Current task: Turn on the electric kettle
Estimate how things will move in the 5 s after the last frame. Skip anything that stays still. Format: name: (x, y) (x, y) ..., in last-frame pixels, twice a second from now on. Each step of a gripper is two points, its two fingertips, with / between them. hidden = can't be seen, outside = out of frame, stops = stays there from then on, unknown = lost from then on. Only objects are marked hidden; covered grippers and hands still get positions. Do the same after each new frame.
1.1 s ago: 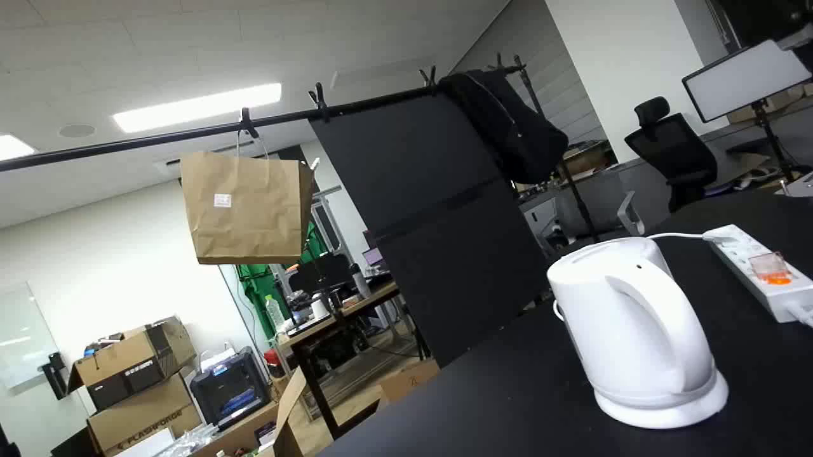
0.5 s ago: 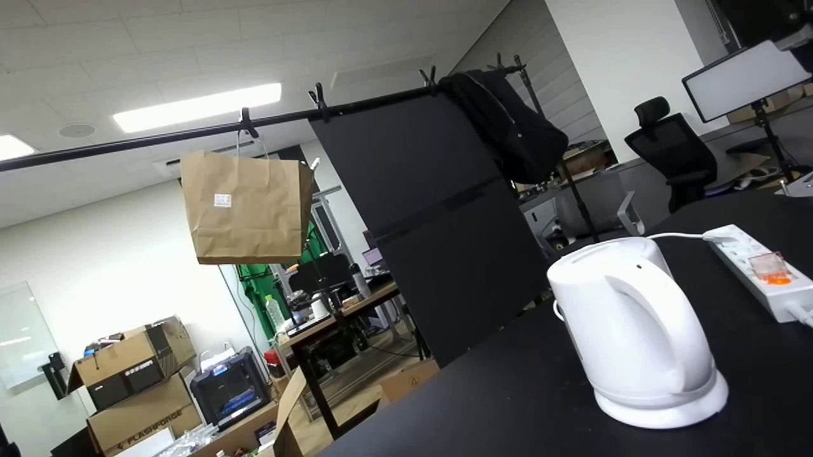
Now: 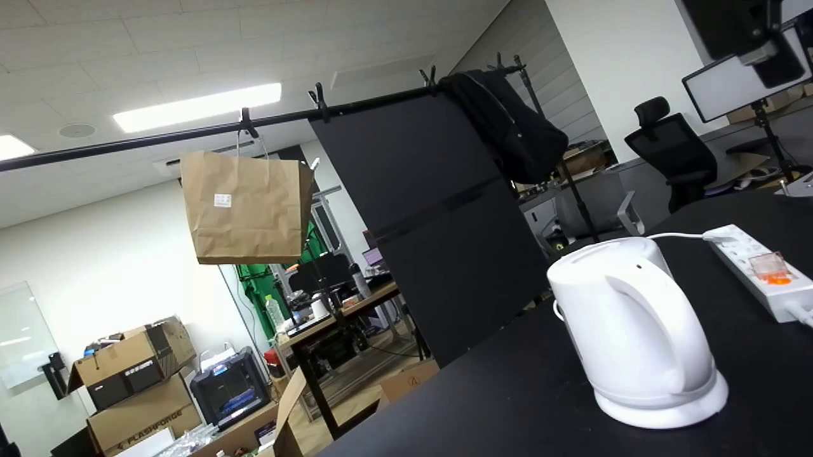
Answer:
gripper: outside/(785, 77) (718, 113)/(680, 150) (639, 184)/(627, 194) (619, 217)/(619, 217) (619, 218)/(619, 218) (627, 229)/(627, 230) (627, 246)/(626, 247) (627, 259)/(626, 259) (627, 264)/(626, 264) (625, 265)/(624, 265) (607, 242)/(607, 242)

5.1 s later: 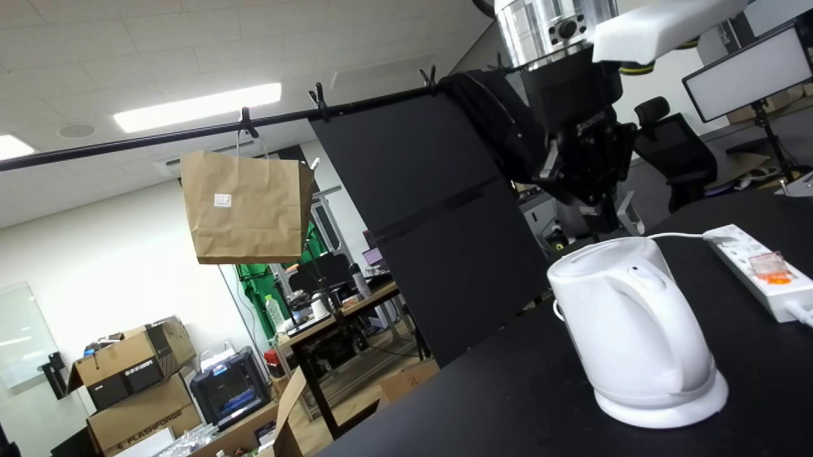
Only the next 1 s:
gripper: (603, 230)/(603, 231) (605, 213)/(603, 214) (624, 194)/(598, 218)

